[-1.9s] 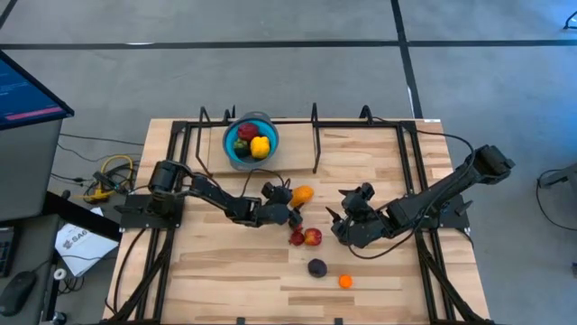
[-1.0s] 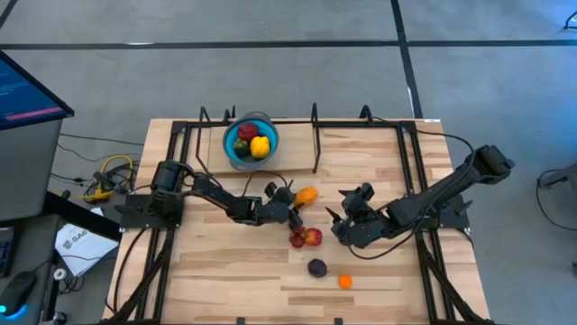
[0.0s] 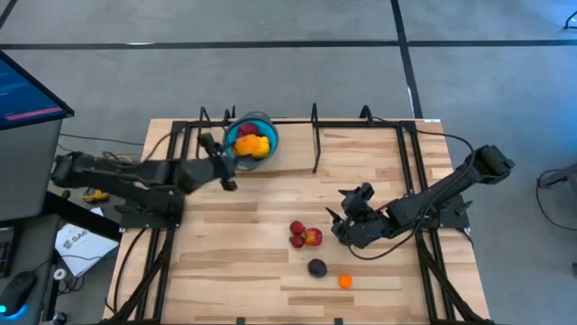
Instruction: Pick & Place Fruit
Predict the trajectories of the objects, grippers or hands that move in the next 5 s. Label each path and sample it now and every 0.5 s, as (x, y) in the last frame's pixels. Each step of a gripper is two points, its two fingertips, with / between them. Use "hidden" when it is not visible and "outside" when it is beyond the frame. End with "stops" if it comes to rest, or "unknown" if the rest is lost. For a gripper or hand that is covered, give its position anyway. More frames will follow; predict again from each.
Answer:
large red-yellow apple: (312, 237) (312, 237) (312, 237) (312, 237) (312, 237) (312, 237) (312, 237) (308, 214) (304, 191) (299, 169) (282, 176)
robot's left gripper: (236, 143)/(241, 154) (236, 143)/(239, 154) (238, 146)/(240, 161) (230, 135)/(237, 152) (258, 172)/(261, 189) (278, 198)/(279, 212) (284, 202)/(286, 215) (285, 202)/(286, 215) (289, 202)/(290, 215) (272, 179)/(275, 192) (277, 166)/(281, 192)
robot's right gripper: (326, 208)/(338, 192) (326, 206)/(338, 191) (325, 205)/(338, 189) (325, 203)/(337, 188) (309, 239)/(313, 219) (314, 241)/(314, 219) (309, 248)/(308, 228) (307, 238)/(307, 224) (312, 173)/(311, 165) (297, 168)/(293, 163) (280, 176)/(273, 171)

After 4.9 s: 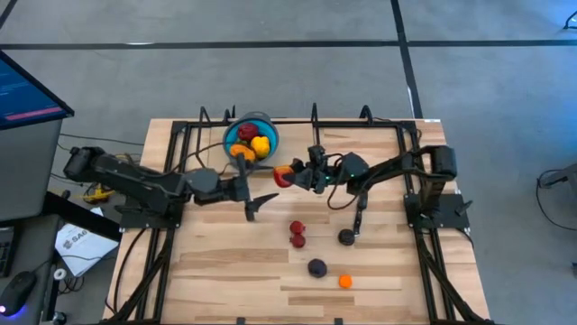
large red-yellow apple: (283, 176) (279, 177) (279, 180) (279, 180) (280, 180) (280, 180) (280, 178) (279, 177) (280, 176) (273, 176) (265, 177)
robot's left gripper: (275, 168)/(279, 193) (282, 164)/(288, 190) (284, 170)/(288, 187) (284, 170)/(288, 189) (284, 169)/(288, 188) (284, 169)/(288, 190) (285, 172)/(288, 192) (284, 168)/(288, 190) (283, 167)/(287, 184) (283, 176)/(286, 193) (279, 197)/(278, 215)
robot's right gripper: (282, 175)/(276, 170) (279, 175)/(272, 171) (278, 182)/(271, 176) (279, 185)/(271, 178) (281, 183)/(273, 177) (283, 182)/(274, 177) (282, 180)/(274, 175) (279, 174)/(272, 169) (280, 174)/(273, 169) (281, 190)/(273, 183) (287, 219)/(283, 210)

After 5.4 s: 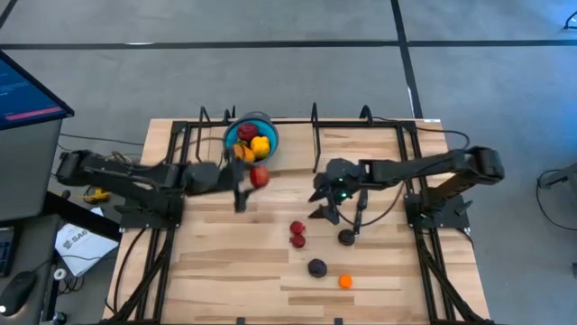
large red-yellow apple: (259, 177) (262, 132) (263, 130) stops
dark brown round fruit: (346, 237) (346, 237) (346, 237) (346, 237) (346, 237) (346, 237) (343, 239) (335, 247) (327, 254) (303, 252) (300, 254)
robot's left gripper: (261, 168)/(265, 184) (262, 127)/(270, 138) (259, 121)/(269, 131) (257, 118)/(269, 131) (263, 130)/(270, 147) (267, 179)/(265, 200) stops
robot's right gripper: (309, 217)/(309, 202) (307, 194)/(318, 179) (296, 199)/(306, 184) (296, 202)/(305, 187) (296, 204)/(304, 188) (337, 239)/(339, 221) (358, 249)/(354, 230) (349, 243)/(341, 227) (338, 260)/(328, 245) (321, 259)/(313, 242) (300, 260)/(298, 240)

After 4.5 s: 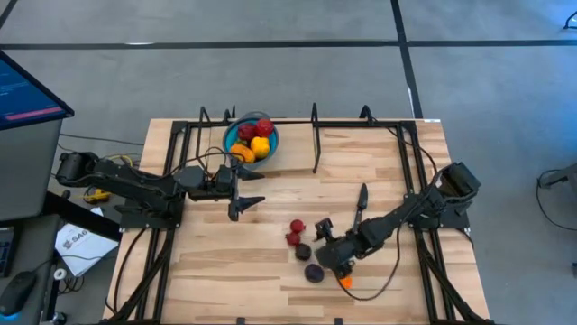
dark brown round fruit: (303, 252) (300, 254) (299, 257) hidden hidden (283, 217) (284, 209) (285, 207) (286, 209) (273, 204) (254, 141)
robot's left gripper: (266, 178)/(266, 198) (266, 179)/(266, 199) (267, 181)/(267, 201) (269, 195)/(267, 215) (261, 219)/(257, 241) (273, 221)/(269, 245) (286, 200)/(280, 223) (292, 196)/(288, 219) (292, 203)/(288, 220) (281, 204)/(277, 221) (254, 132)/(261, 144)
robot's right gripper: (321, 259)/(313, 242) (300, 260)/(298, 240) (296, 262)/(300, 245) (296, 264)/(301, 247) (286, 259)/(290, 245) (280, 230)/(278, 217) (284, 215)/(279, 204) (285, 215)/(279, 204) (286, 217)/(279, 203) (295, 219)/(291, 204) (285, 197)/(292, 179)

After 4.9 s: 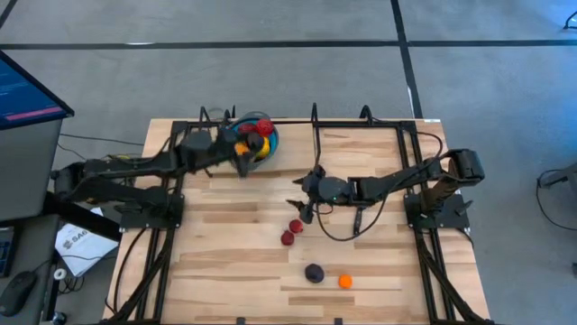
small red apple: (296, 226) (296, 226) (296, 226) (296, 226) (296, 226) (296, 220) (275, 181) (263, 154) stops
robot's left gripper: (256, 136)/(263, 149) (249, 133)/(259, 144) (244, 130)/(256, 144) (248, 142)/(255, 159) (264, 184)/(263, 203) (267, 191)/(266, 210) (247, 189)/(248, 207) (239, 192)/(243, 208) (240, 193)/(244, 208) (241, 193)/(244, 208) (247, 200)/(248, 217)
robot's right gripper: (286, 200)/(292, 182) (284, 199)/(291, 182) (284, 200)/(291, 183) (306, 236)/(306, 216) (297, 234)/(301, 218) (291, 226)/(295, 214) (271, 202)/(274, 193) (260, 151)/(266, 143) (260, 151)/(268, 141) (253, 146)/(262, 134) (285, 183)/(290, 166)

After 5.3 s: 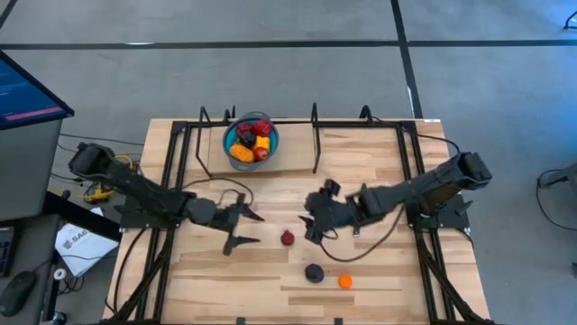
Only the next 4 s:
dark red pomegranate: (287, 238) (287, 238) (287, 238) (288, 238) (280, 218) (253, 169) (229, 140) stops
robot's left gripper: (264, 221)/(260, 239) (284, 231)/(288, 244) (284, 227)/(292, 238) (289, 228)/(293, 243) (291, 232)/(292, 242) (253, 154)/(259, 162) (227, 136)/(236, 140) (225, 135)/(237, 141) (240, 143)/(248, 154)
robot's right gripper: (299, 215)/(306, 199) (308, 214)/(317, 199) (324, 219)/(335, 205) (336, 228)/(346, 215) (334, 226)/(345, 213) (317, 214)/(328, 201) (307, 212)/(317, 198) (305, 212)/(316, 198) (308, 231)/(315, 213)

